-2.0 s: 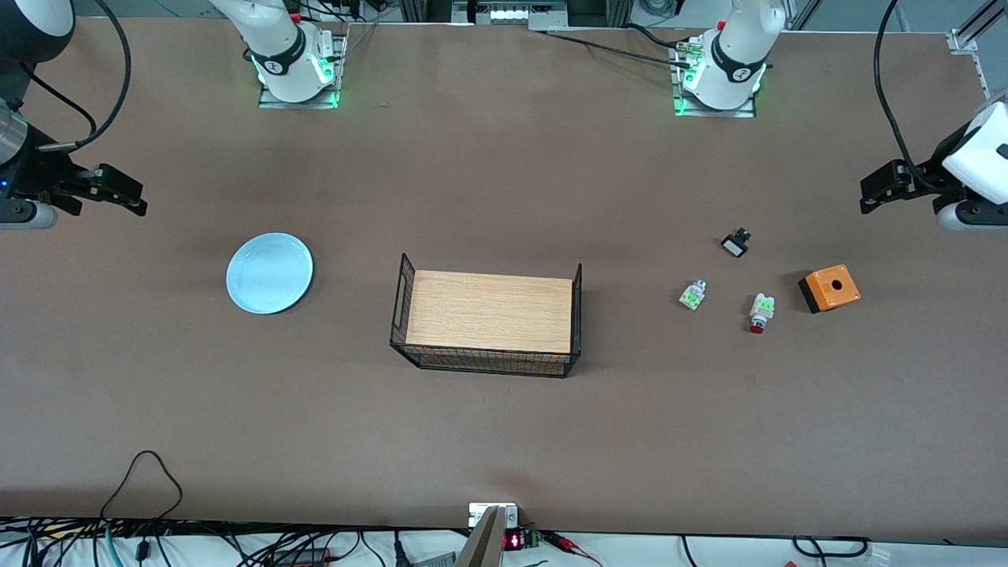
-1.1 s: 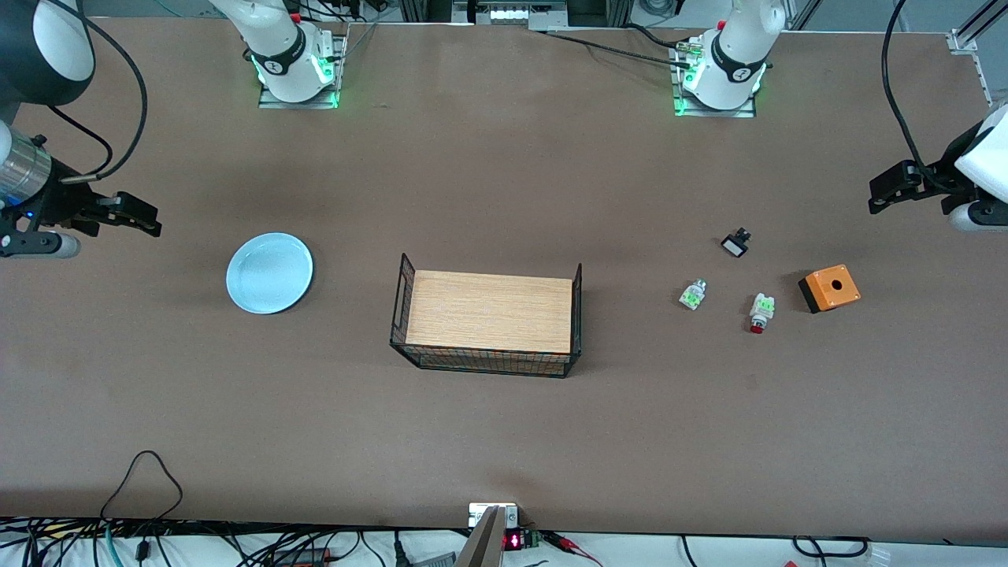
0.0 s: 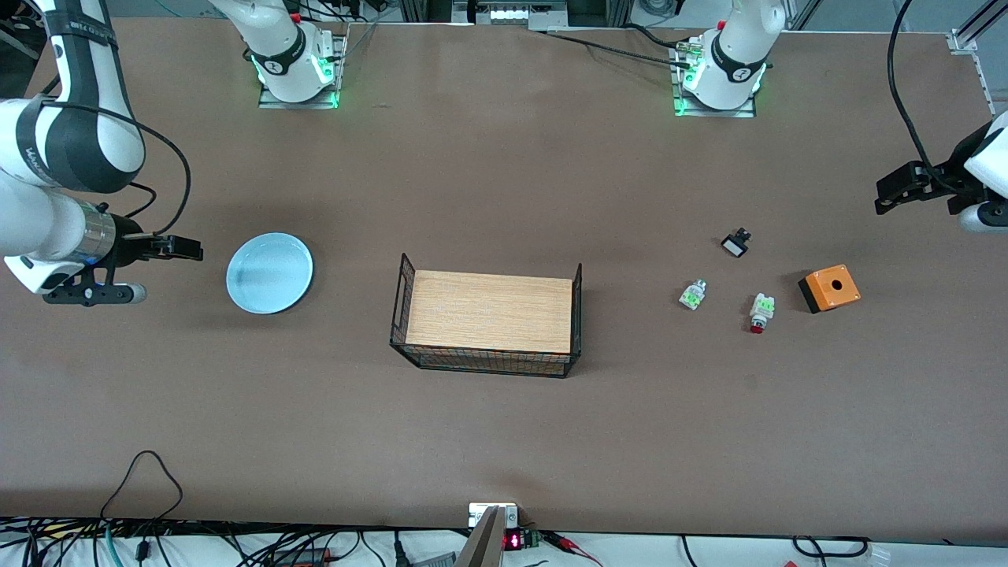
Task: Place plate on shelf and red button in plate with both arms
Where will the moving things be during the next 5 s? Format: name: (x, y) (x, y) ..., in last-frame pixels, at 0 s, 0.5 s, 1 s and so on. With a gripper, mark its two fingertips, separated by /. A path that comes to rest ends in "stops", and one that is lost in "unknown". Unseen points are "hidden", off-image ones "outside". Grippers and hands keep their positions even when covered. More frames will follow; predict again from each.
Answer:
light blue plate: (269, 273) (269, 273) (269, 273) (269, 273) (269, 273) (269, 273) (270, 270) (272, 255) (268, 247) (265, 238) (277, 231)
robot's right gripper: (150, 255)/(198, 255) (175, 265)/(221, 265) (196, 272)/(238, 270) (205, 266)/(245, 261) (208, 266)/(246, 260) (213, 266)/(244, 262) (226, 266)/(236, 264) (231, 265)/(232, 265) (226, 257)/(227, 257) (210, 235)/(212, 235) (218, 220)/(219, 220)

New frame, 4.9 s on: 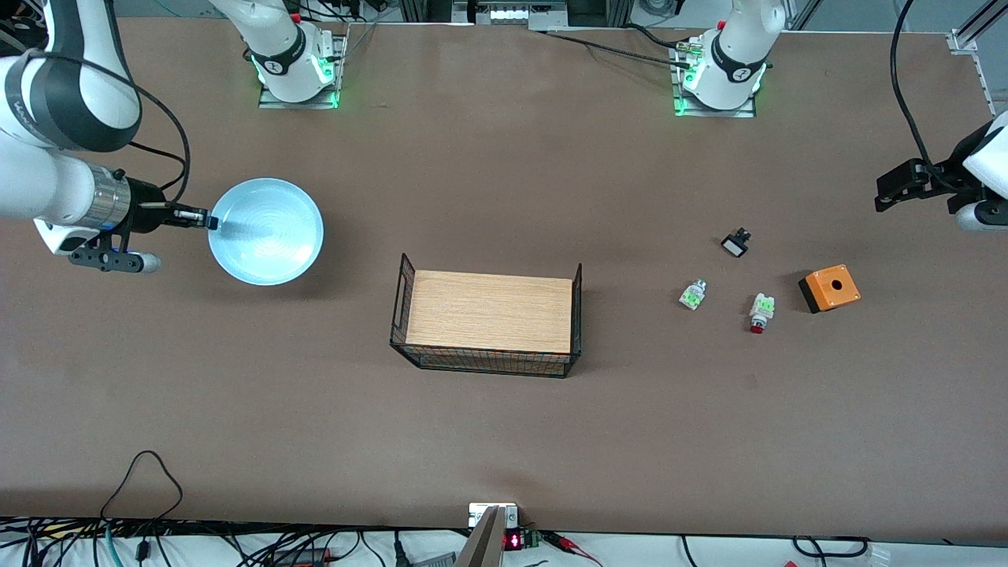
light blue plate: (266, 232) (324, 227) (395, 233) (454, 247) (470, 261) (471, 273) (476, 286) (480, 293) stops
robot's left gripper: (880, 205)/(948, 207) (879, 205)/(947, 208) (880, 205)/(947, 208) (880, 205)/(948, 208) (880, 205)/(948, 208) (880, 205)/(948, 209) (880, 205)/(947, 209) (882, 205)/(949, 209) (882, 205)/(949, 208) (830, 204)/(890, 211) (788, 291)/(837, 306)
robot's right gripper: (212, 224)/(213, 224) (264, 205)/(265, 205) (349, 187)/(351, 188) (408, 219)/(409, 220) (426, 225)/(427, 226) (430, 242)/(431, 243) (436, 254)/(437, 254) (440, 261)/(441, 261) (435, 259)/(445, 269) (403, 243)/(436, 273) (316, 237)/(363, 257)

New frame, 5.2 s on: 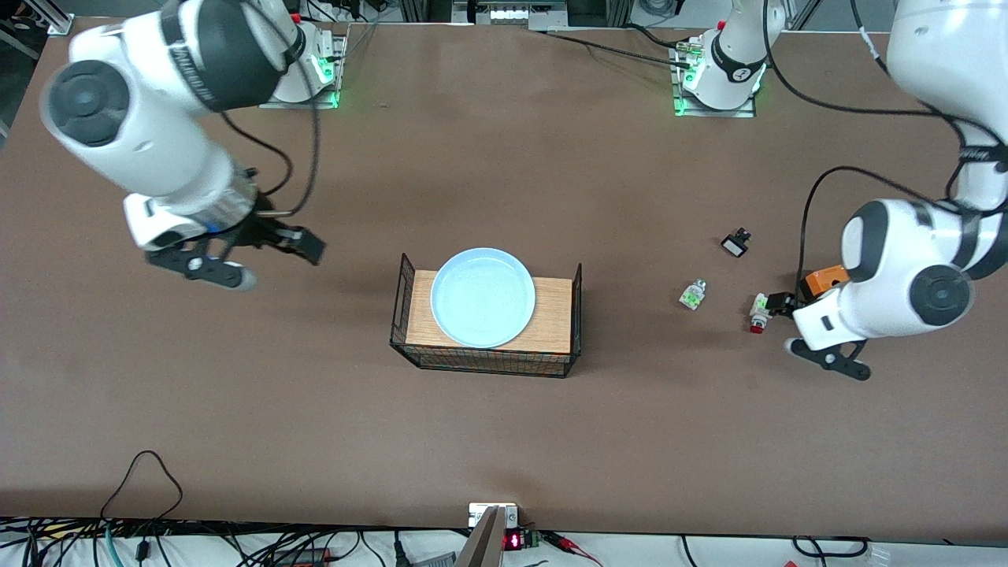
red push button: (762, 312) hidden hidden hidden (765, 311) (759, 307) (658, 287) hidden hidden hidden (479, 290)
robot's left gripper: (774, 312)/(819, 329) (752, 311)/(792, 329) (742, 306)/(778, 323) (751, 311)/(767, 319) (767, 322)/(785, 330) (756, 316)/(778, 326) (647, 283)/(668, 290) (528, 236)/(552, 239) (490, 292)/(512, 294) (468, 284)/(491, 287) (477, 283)/(527, 288)
robot's right gripper: (260, 244)/(312, 259) (118, 252)/(173, 259) (71, 211)/(130, 215) (80, 202)/(138, 203) (82, 196)/(140, 198) stops

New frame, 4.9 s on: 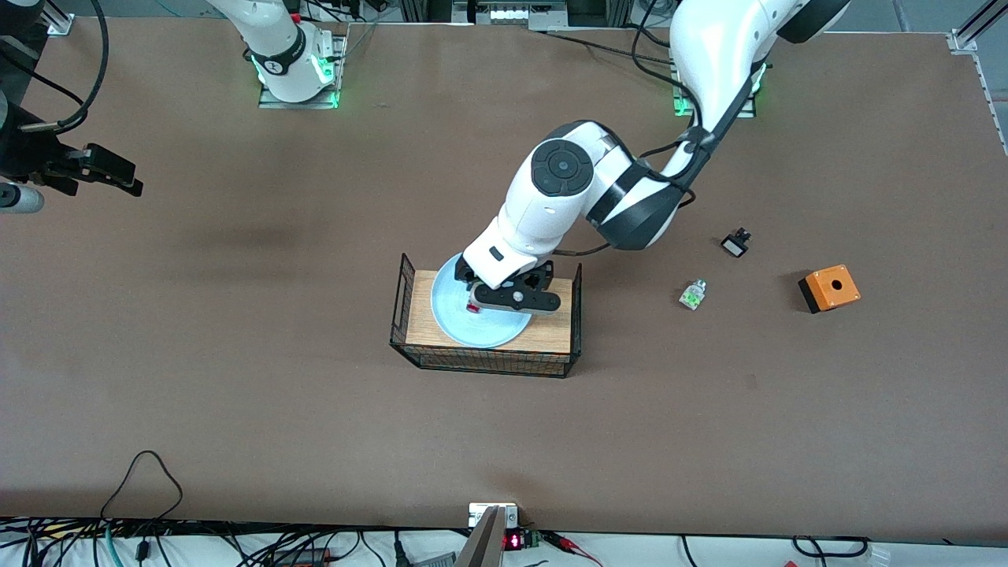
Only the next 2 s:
robot's left gripper: (471, 286)/(519, 292) (543, 264)/(599, 263) (649, 254)/(710, 255) (756, 248)/(822, 250) (816, 228)/(883, 231)

